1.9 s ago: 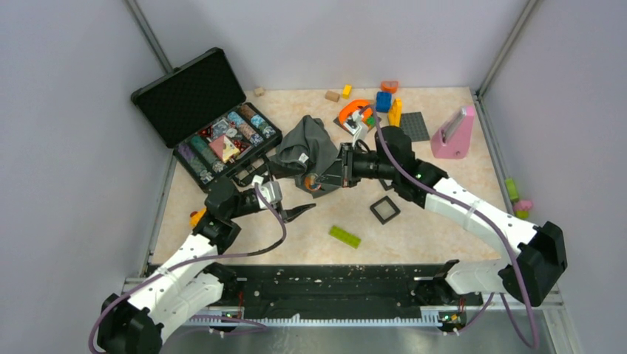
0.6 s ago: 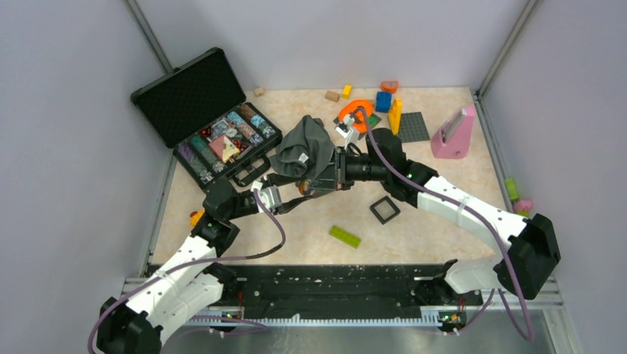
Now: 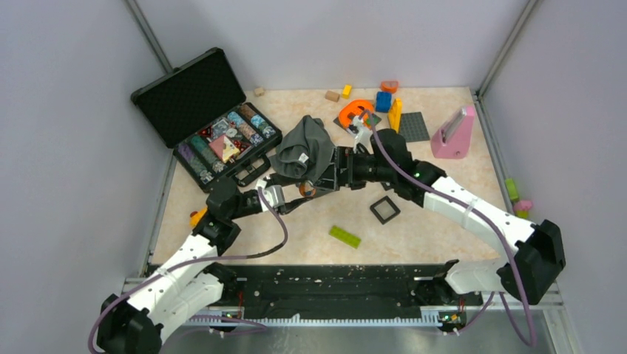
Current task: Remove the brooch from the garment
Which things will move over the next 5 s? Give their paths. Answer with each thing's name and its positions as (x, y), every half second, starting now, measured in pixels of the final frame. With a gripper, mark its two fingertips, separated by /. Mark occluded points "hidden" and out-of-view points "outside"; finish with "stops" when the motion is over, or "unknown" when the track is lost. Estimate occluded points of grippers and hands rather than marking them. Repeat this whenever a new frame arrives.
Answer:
round orange brooch: (307, 188) (307, 195) (306, 194) (305, 193) (305, 194) (308, 197) (310, 200) (315, 204) stops
small black square box: (385, 209) (385, 209) (384, 211) (383, 213) (379, 213) (371, 208) (363, 204) (348, 202) (337, 206) stops
robot's left gripper: (308, 181)/(312, 195) (307, 187)/(313, 199) (304, 186)/(310, 198) (304, 186)/(310, 198) (303, 186)/(310, 198) (304, 187)/(310, 199) (309, 193)/(314, 206) (317, 198)/(321, 211) stops
robot's right gripper: (314, 183)/(332, 182) (379, 201)/(407, 203) (375, 196)/(400, 200) (368, 208)/(392, 208) (372, 214)/(397, 211) (373, 215)/(393, 212) (362, 207)/(379, 205) (339, 204)/(352, 202) (329, 207)/(341, 204) stops

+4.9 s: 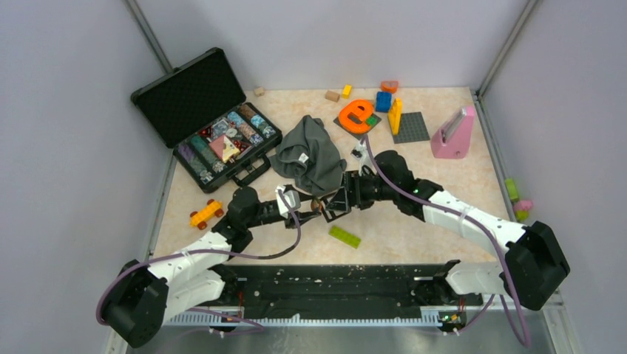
round orange brooch: (318, 205) (315, 205) (313, 205) (313, 205) (314, 206) (315, 207) (316, 208) (318, 209) (322, 209) (329, 207) (337, 206)
small black square box: (334, 206) (335, 203) (334, 202) (330, 203) (326, 205) (324, 206) (323, 207) (322, 209) (325, 208) (331, 207) (338, 205)
robot's left gripper: (317, 199)/(321, 212) (316, 199)/(320, 211) (315, 198)/(319, 211) (315, 200)/(319, 212) (315, 201)/(319, 213) (315, 201)/(319, 213) (316, 201)/(319, 213) (317, 201)/(321, 213) (317, 203)/(321, 216) (313, 196)/(321, 217) (304, 186)/(318, 208)
robot's right gripper: (327, 207)/(340, 203) (330, 198)/(344, 196) (335, 195)/(347, 195) (328, 195)/(338, 197) (323, 197)/(333, 199) (320, 198)/(330, 200) (318, 202)/(327, 204) (318, 202)/(327, 204) (318, 202)/(327, 205) (319, 201)/(328, 204) (336, 197)/(344, 202)

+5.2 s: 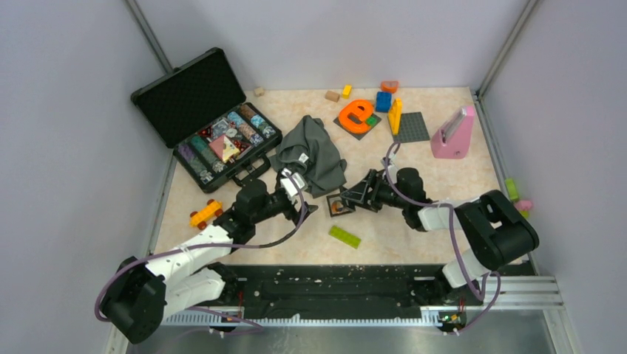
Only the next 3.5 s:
round orange brooch: (339, 205) (356, 204) (377, 200) (393, 199) stops
small black square box: (340, 204) (357, 203) (378, 199) (393, 198) stops
robot's left gripper: (302, 185)/(317, 206) (300, 183)/(316, 205) (298, 183)/(314, 204) (290, 178)/(309, 197) (274, 176)/(298, 191) (221, 171)/(249, 169) (215, 170)/(241, 167) (214, 171)/(239, 167)
robot's right gripper: (342, 194)/(351, 200) (360, 192)/(369, 198) (373, 192)/(388, 197) (387, 194)/(406, 198) (384, 184)/(411, 188) (421, 171)/(450, 178) (426, 178)/(453, 183) (425, 165)/(453, 170)

